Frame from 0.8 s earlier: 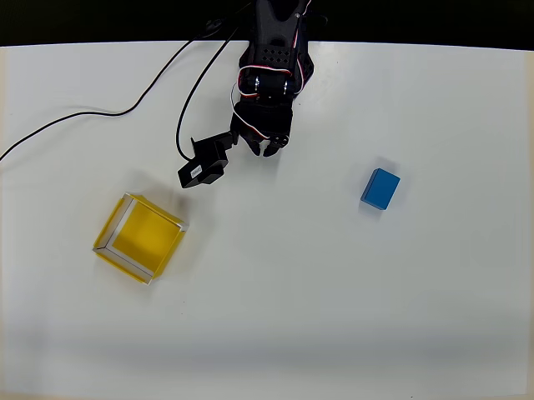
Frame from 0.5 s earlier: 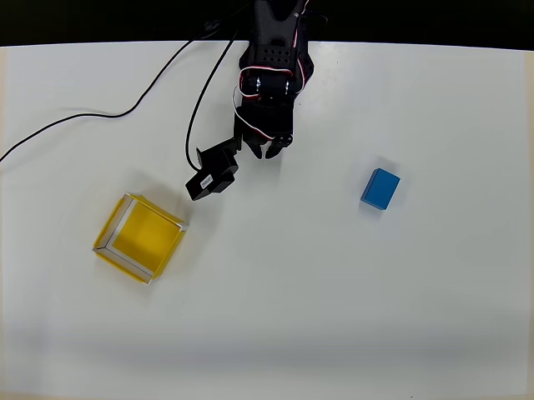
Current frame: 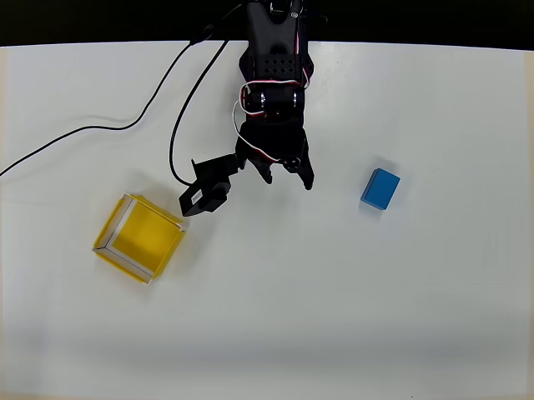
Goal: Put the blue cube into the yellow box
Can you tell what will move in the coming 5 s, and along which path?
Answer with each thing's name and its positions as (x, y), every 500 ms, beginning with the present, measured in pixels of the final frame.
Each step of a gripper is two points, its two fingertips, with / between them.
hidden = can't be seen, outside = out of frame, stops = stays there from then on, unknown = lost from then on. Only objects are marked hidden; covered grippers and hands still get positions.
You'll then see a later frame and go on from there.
blue cube: (380, 189) (380, 189) hidden hidden (372, 195) (350, 211) (315, 228) (229, 237) (151, 241) (129, 241) (135, 249)
gripper: (271, 184)/(301, 190) (311, 206)/(349, 220) (350, 197)/(384, 214) (367, 188)/(399, 203) (371, 179)/(396, 190) (359, 191)/(379, 197) (306, 218)/(327, 226) (216, 230)/(238, 239) (140, 237)/(160, 251) (118, 236)/(135, 251) (115, 239)/(136, 260)

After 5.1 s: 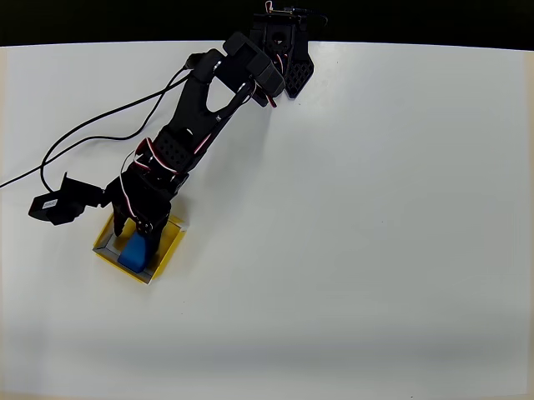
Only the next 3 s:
gripper: (117, 238)/(141, 259) (151, 253)/(170, 263) (229, 224)/(230, 224) (255, 203)/(255, 203) (269, 158)/(269, 158) stops

